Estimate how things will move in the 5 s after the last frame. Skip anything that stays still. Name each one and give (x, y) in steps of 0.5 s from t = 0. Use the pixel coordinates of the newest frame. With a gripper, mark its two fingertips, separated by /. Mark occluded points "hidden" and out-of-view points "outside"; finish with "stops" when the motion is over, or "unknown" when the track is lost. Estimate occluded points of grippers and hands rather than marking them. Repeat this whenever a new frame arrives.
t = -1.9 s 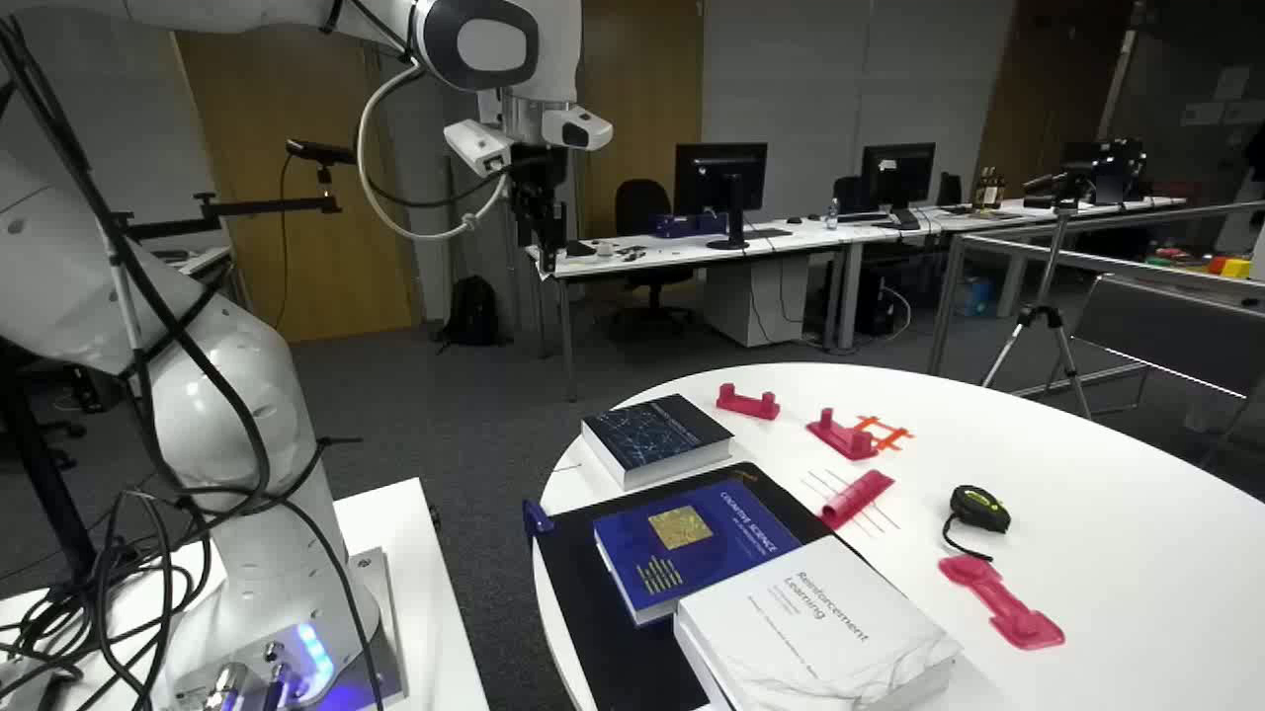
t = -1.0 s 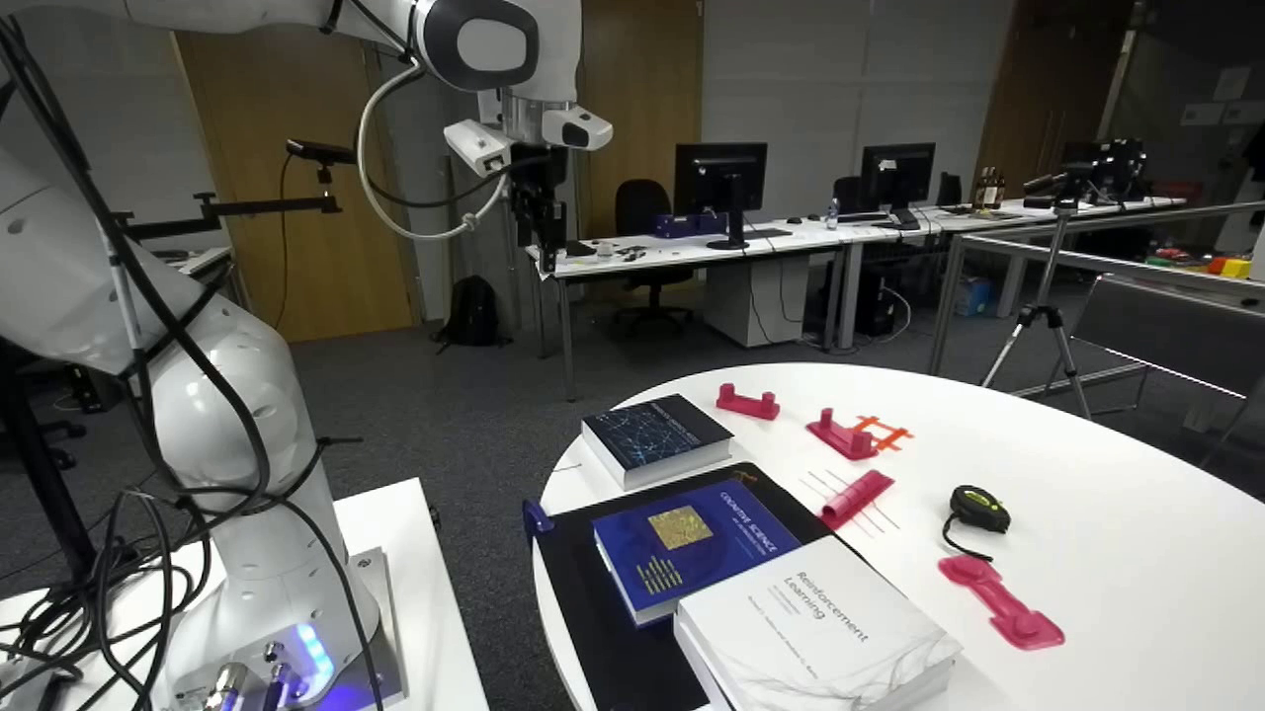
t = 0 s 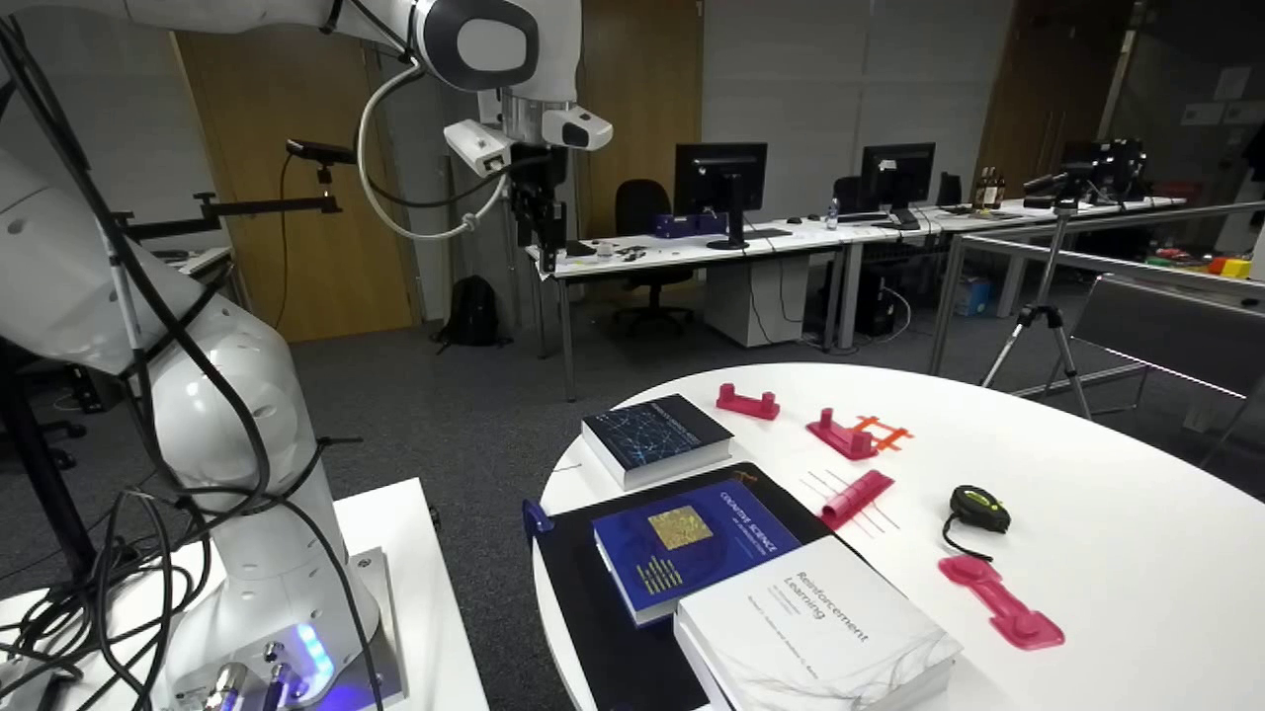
gripper: (550, 273)/(527, 248) (550, 273)/(527, 248) (550, 273)/(527, 248) (550, 273)/(527, 248) (549, 275)/(527, 250) (576, 304)/(559, 274) (616, 349)/(603, 317) (603, 351)/(594, 318) (603, 351)/(594, 319) (620, 422)/(602, 396) (616, 458)/(595, 430)

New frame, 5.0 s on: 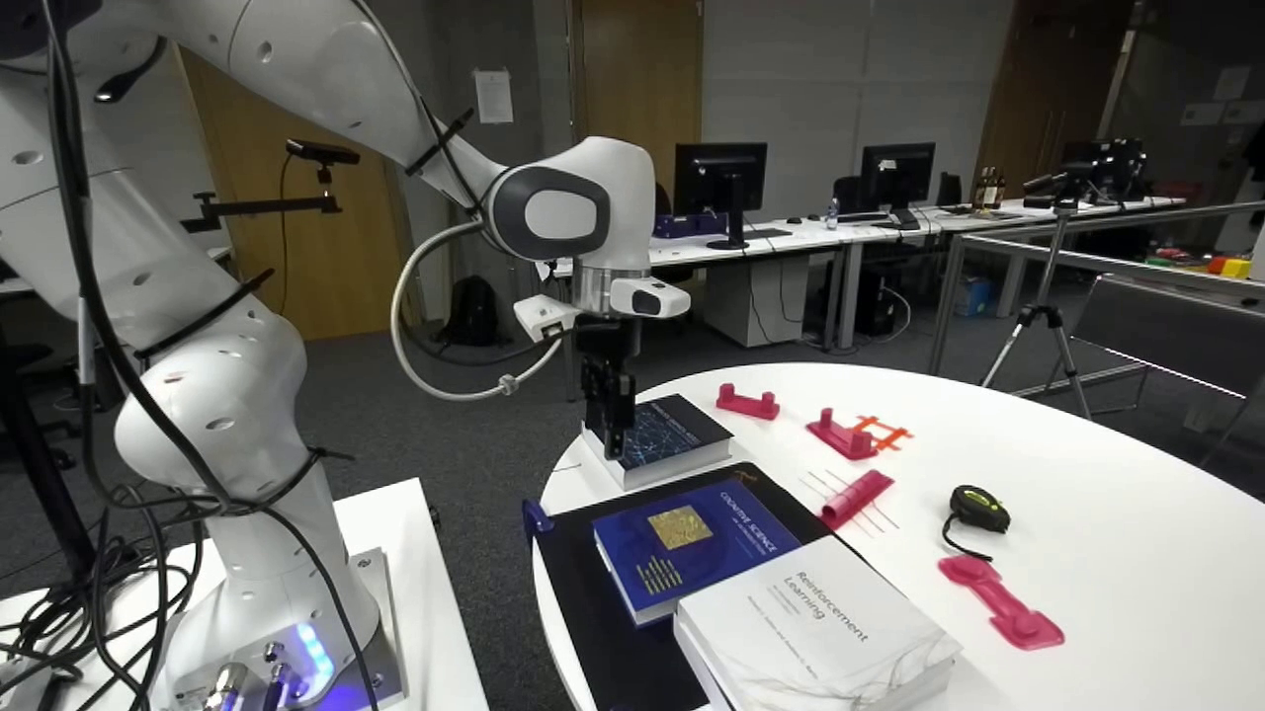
gripper: (616, 458)/(595, 430) (602, 478)/(582, 449) (586, 533)/(566, 499) (603, 553)/(580, 519) (601, 559)/(579, 523) (600, 571)/(577, 534) (606, 579)/(583, 542) (612, 588)/(591, 549) (614, 592)/(593, 553) (628, 589)/(605, 550) (637, 587)/(612, 549)

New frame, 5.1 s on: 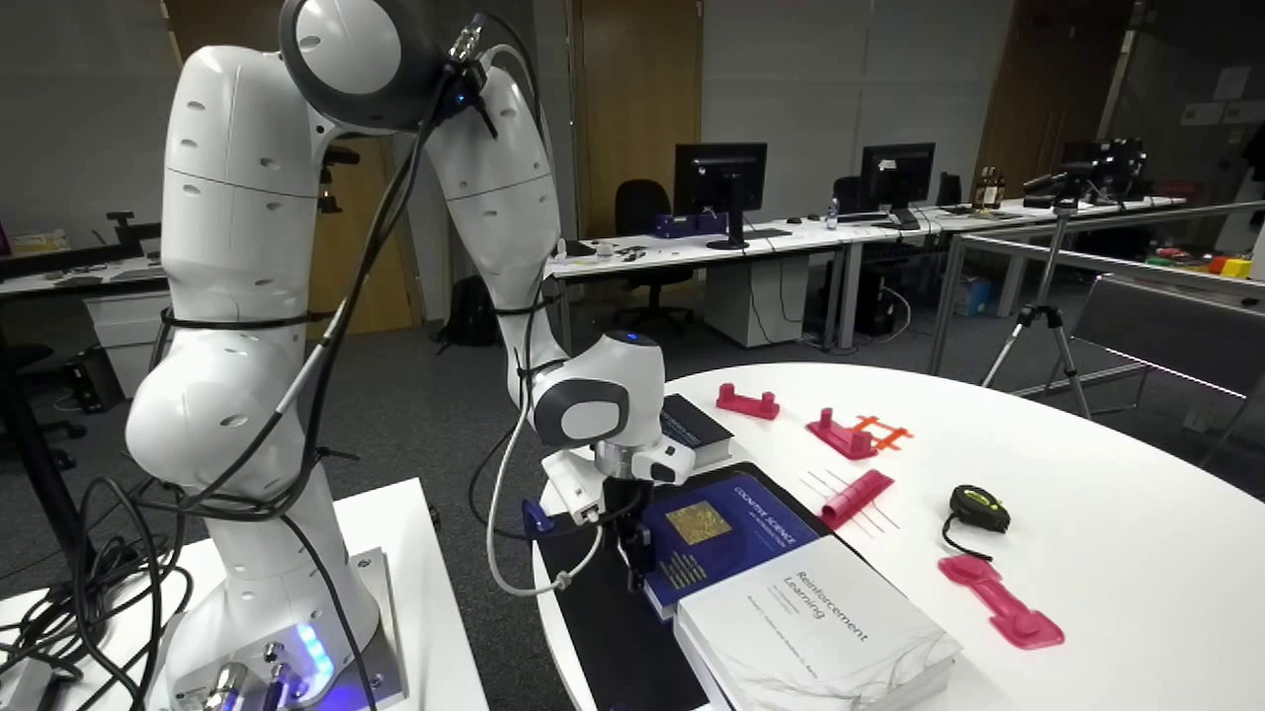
gripper: (637, 586)/(612, 549) (644, 561)/(617, 526) (651, 515)/(622, 484) (652, 485)/(626, 454) (625, 486)/(622, 451) (618, 481)/(633, 445) (621, 476)/(640, 441) (628, 469)/(654, 433) (628, 469)/(655, 434) (632, 473)/(660, 437) (665, 507)/(700, 466)

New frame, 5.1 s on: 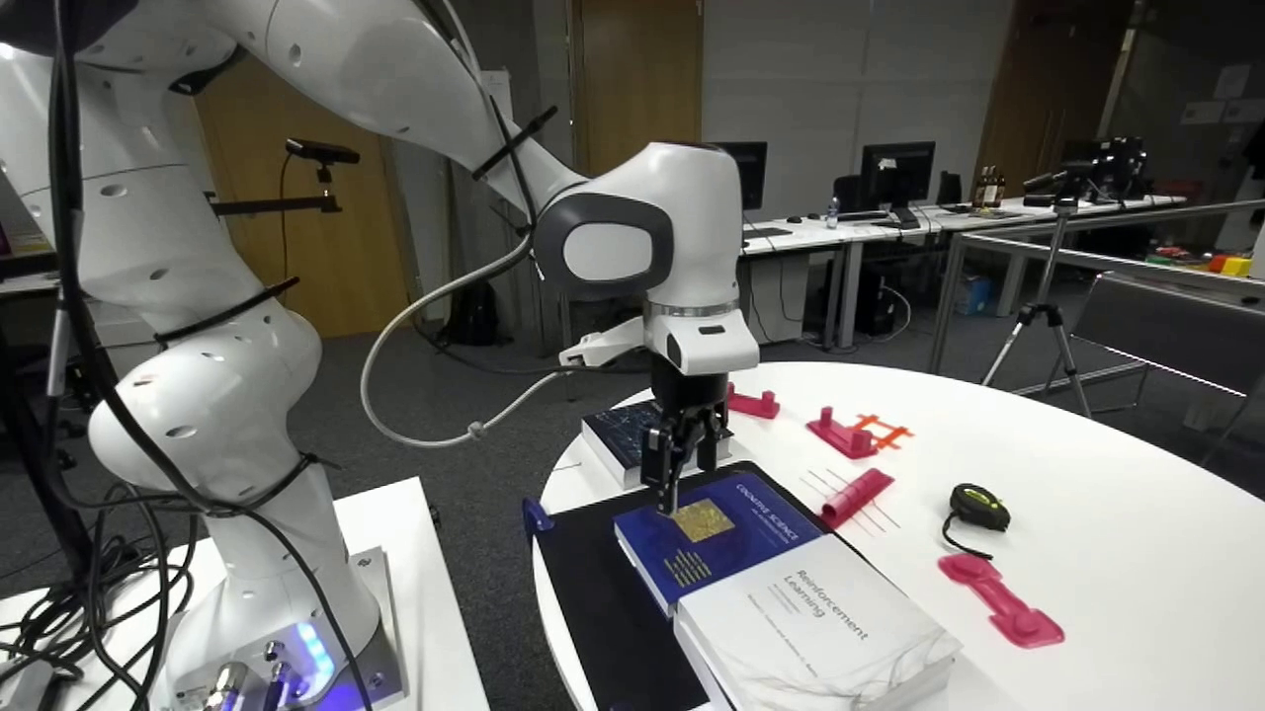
gripper: (670, 514)/(706, 473) (709, 552)/(757, 511) (756, 592)/(810, 547) (754, 596)/(808, 551) (776, 594)/(837, 552) (833, 655)/(908, 619) (900, 708)/(985, 673) outside outside/(945, 709) outside outside/(944, 698)

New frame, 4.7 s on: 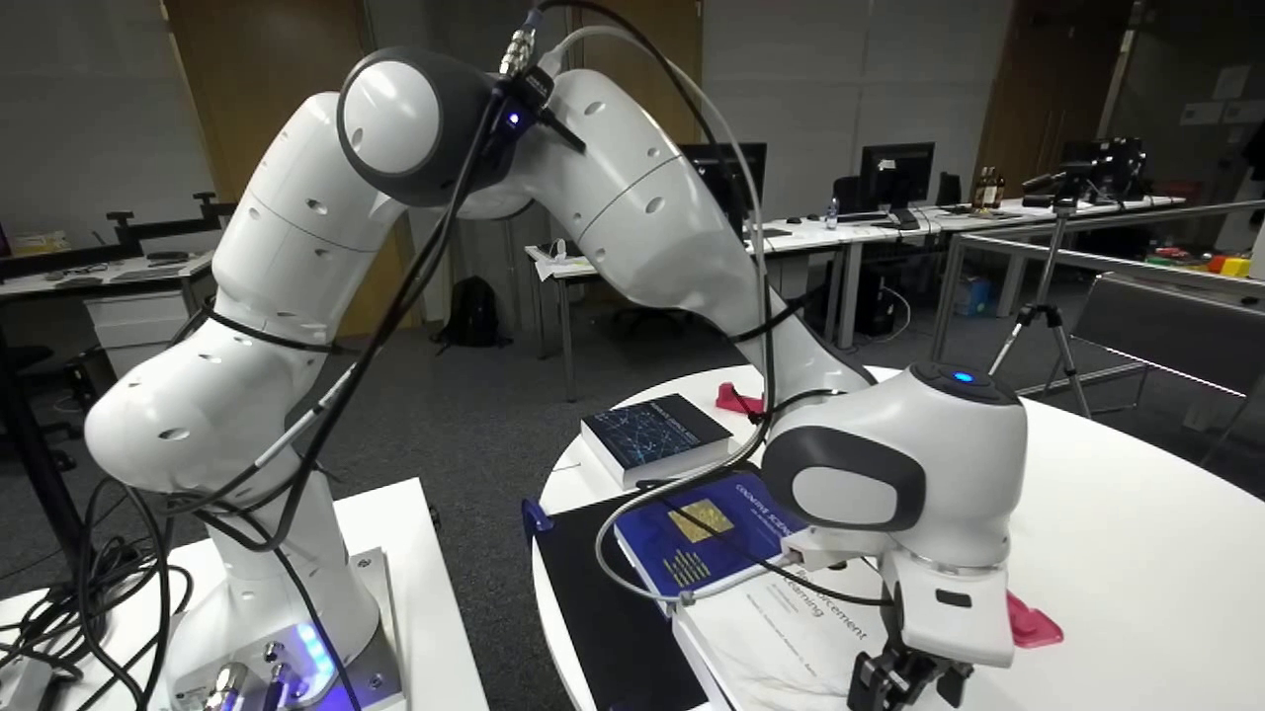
white book: (810, 630) (810, 630) (810, 630) (810, 630) (810, 630) (788, 616) (779, 608) stops
gripper: outside/(949, 705) outside/(943, 696) outside/(935, 687) outside/(930, 701) outside/(923, 693) (828, 709)/(892, 675) (795, 695)/(867, 669) (784, 677)/(856, 654) (808, 690)/(887, 668) (803, 691)/(882, 673) (814, 692)/(893, 674)

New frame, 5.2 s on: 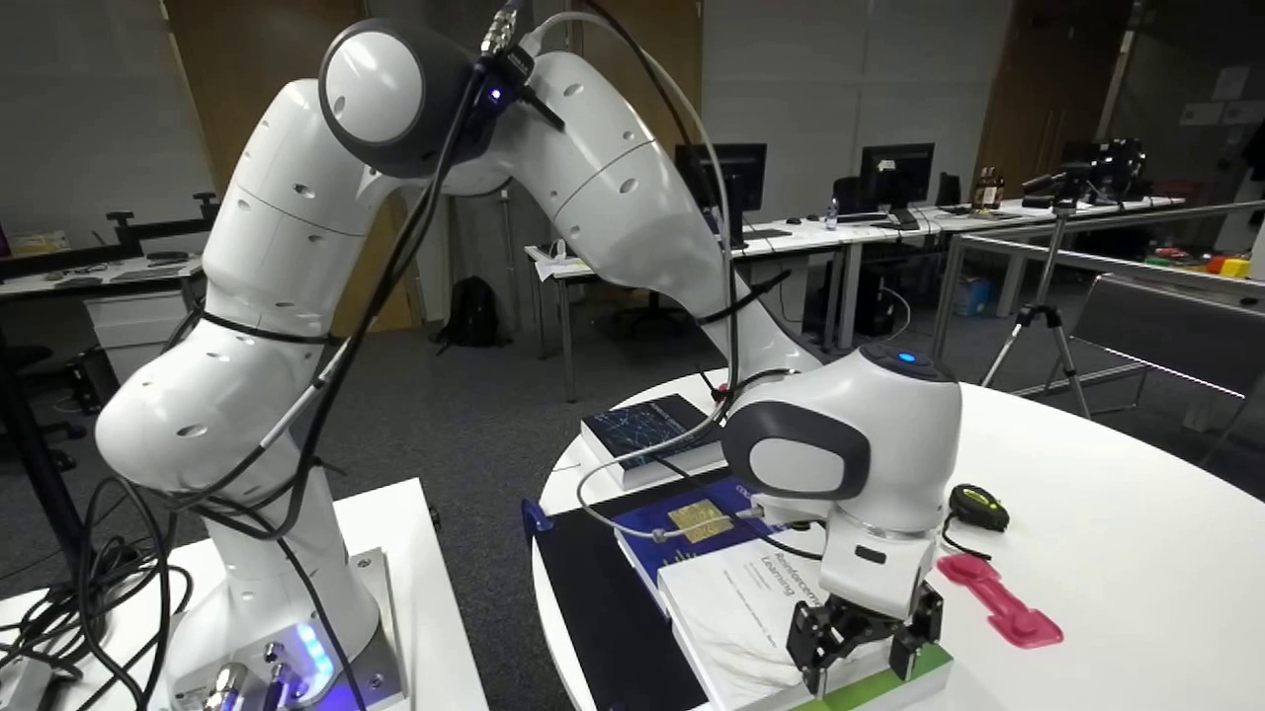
white book: (779, 608) (778, 608) (775, 604) (763, 595) (752, 585) (740, 576) (723, 566) (709, 558) (697, 550) (690, 542) (683, 536)
gripper: (820, 694)/(897, 675) (819, 708)/(895, 690) (816, 704)/(890, 685) (809, 686)/(877, 665) (808, 672)/(868, 645) (802, 662)/(859, 632) (770, 643)/(824, 614) (741, 631)/(797, 605) (723, 626)/(785, 608) (712, 616)/(774, 599) (701, 597)/(760, 579)

